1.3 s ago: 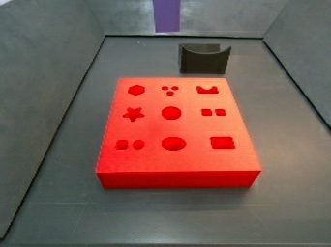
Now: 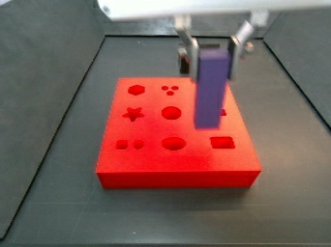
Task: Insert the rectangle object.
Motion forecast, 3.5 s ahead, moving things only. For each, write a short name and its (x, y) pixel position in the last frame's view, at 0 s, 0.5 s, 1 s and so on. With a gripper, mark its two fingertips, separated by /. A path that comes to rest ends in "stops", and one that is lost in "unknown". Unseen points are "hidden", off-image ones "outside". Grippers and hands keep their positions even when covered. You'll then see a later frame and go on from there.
purple rectangular block: (211, 89) (226, 103) (231, 106) (231, 110) (232, 113) (231, 117) (229, 124) (226, 132)
robot gripper: (195, 80)/(232, 79) (210, 96)/(247, 94) (217, 101)/(252, 99) (218, 104)/(252, 103) (219, 108)/(252, 106) (219, 112)/(251, 110) (217, 120)/(247, 119) (215, 128)/(243, 127)

